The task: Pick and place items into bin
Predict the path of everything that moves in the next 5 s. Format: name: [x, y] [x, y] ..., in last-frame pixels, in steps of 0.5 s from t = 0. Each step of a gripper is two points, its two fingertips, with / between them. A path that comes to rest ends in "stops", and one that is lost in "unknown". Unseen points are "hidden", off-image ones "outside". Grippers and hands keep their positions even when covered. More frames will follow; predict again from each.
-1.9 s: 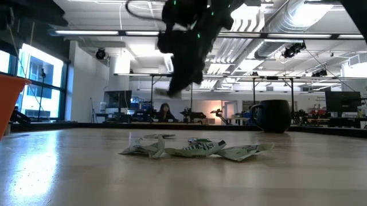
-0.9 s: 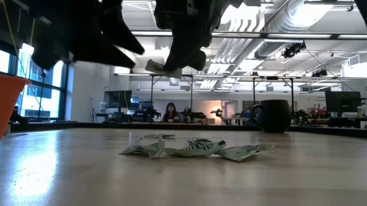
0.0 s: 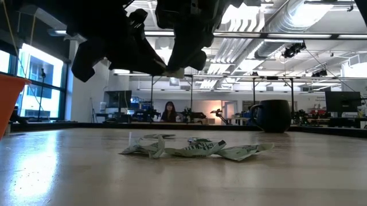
folded paper bill: [167, 69] [166, 77] [75, 36] hidden hidden hidden hidden hidden hidden hidden hidden
folded paper bill: [159, 136] [159, 136] [159, 136] [159, 136] [159, 136] [159, 136] [156, 131] [149, 102] [129, 72] [102, 52] [90, 46]
robot's left gripper: [165, 65]/[162, 71] [161, 72]/[160, 74] [69, 34]/[65, 31] outside outside outside [30, 24]/[25, 3] [49, 27]/[47, 9] [61, 42]/[62, 15] [48, 41]/[46, 3] [65, 52]/[72, 14]
robot's right gripper: [168, 73]/[168, 73] [178, 72]/[179, 79] [233, 74]/[226, 75] [207, 59]/[201, 65] [180, 83]/[178, 83] [168, 132]/[170, 128] [170, 146]/[171, 144] [166, 123]/[166, 123] [137, 69]/[137, 69] [103, 58]/[103, 58] [104, 60]/[104, 60]

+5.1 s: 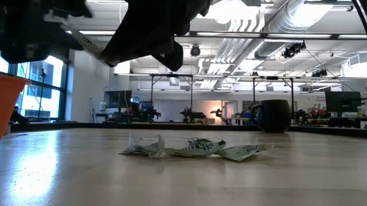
folded paper bill: [90, 46] [95, 53] [95, 53] [96, 56] [99, 55] [104, 61] hidden hidden hidden hidden hidden
crumpled paper bill: [200, 141] [200, 141] [200, 141] [200, 141] [200, 141] [200, 141] [200, 141] [200, 141] [199, 141] [197, 141] [179, 114]
robot's left gripper: [82, 51]/[91, 15] [88, 55]/[98, 19] [90, 53]/[96, 30] [89, 64]/[96, 43] [94, 58]/[100, 35] [100, 61]/[102, 56] outside outside outside outside outside
robot's right gripper: [104, 60]/[104, 60] [110, 67]/[110, 67] [111, 68]/[111, 68] [112, 69]/[112, 69] [113, 70]/[113, 70] [110, 62]/[118, 72] [199, 111]/[196, 111] [218, 130]/[208, 126] [221, 145]/[201, 137] [206, 139]/[187, 133] [212, 152]/[197, 148]

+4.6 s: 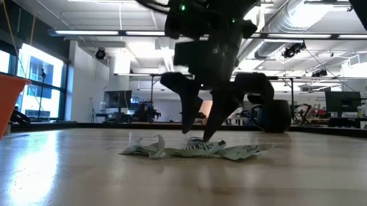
crumpled paper bill: [196, 141] [174, 108] [152, 75] [139, 55] hidden hidden hidden hidden hidden hidden hidden
crumpled paper bill: [144, 148] [144, 148] [144, 148] [144, 148] [144, 148] [144, 148] [144, 148] [146, 147] [154, 143] [154, 143] hidden
orange plastic basket: [9, 103] [9, 103] [9, 103] [9, 103] [9, 103] [9, 103] [14, 114] stops
robot's right gripper: [204, 141]/[186, 135] [215, 153]/[203, 150] [174, 107]/[174, 108] [113, 43]/[113, 45] outside outside [114, 108]/[134, 108] [137, 151]/[154, 142] [145, 163]/[152, 159] [87, 82]/[88, 83] outside

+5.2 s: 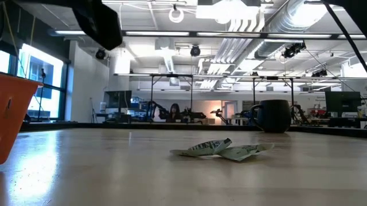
orange plastic basket: [14, 114] [14, 114] [14, 114] [14, 114] [22, 116] [39, 118] [45, 118] stops
robot's right gripper: outside [198, 80]/[197, 87] outside/[152, 17] [180, 70]/[188, 73] [240, 69]/[238, 66] [239, 26]/[242, 29] outside [30, 17]/[51, 29] outside [179, 57]/[180, 58] [280, 75]/[253, 77]

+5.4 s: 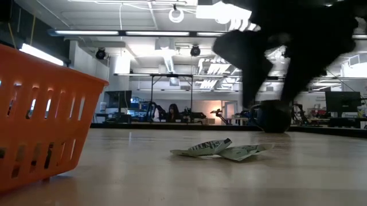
curled paper bill: [202, 148] [203, 149] [204, 149] [204, 149] [204, 149] [204, 149] [204, 149] [203, 142] [203, 135] [202, 131] hidden
crumpled paper bill: [244, 152] [222, 106] [201, 61] [179, 15] hidden hidden hidden hidden hidden hidden hidden
robot's right gripper: [283, 112]/[248, 110] [258, 142]/[229, 135] [260, 161]/[257, 159] [181, 28]/[180, 30] outside [141, 80]/[143, 81] [233, 110]/[207, 106] [223, 148]/[202, 138] [210, 163]/[202, 156] [155, 63]/[155, 63] outside

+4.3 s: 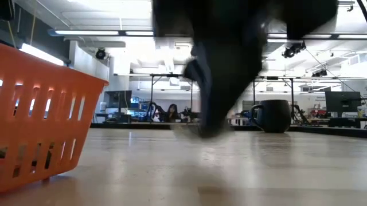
robot's left gripper: outside outside outside outside [103, 14]/outside [114, 21]/[109, 4] [91, 54]/[87, 41] [84, 72]/[81, 60] stops
robot's right gripper: [204, 140]/[204, 140] outside outside/[56, 12] outside outside/[240, 31] outside/[262, 28] [282, 21]/[270, 42] [278, 38]/[269, 56] [281, 59]/[273, 75] [282, 64]/[275, 80] [282, 64]/[274, 80]

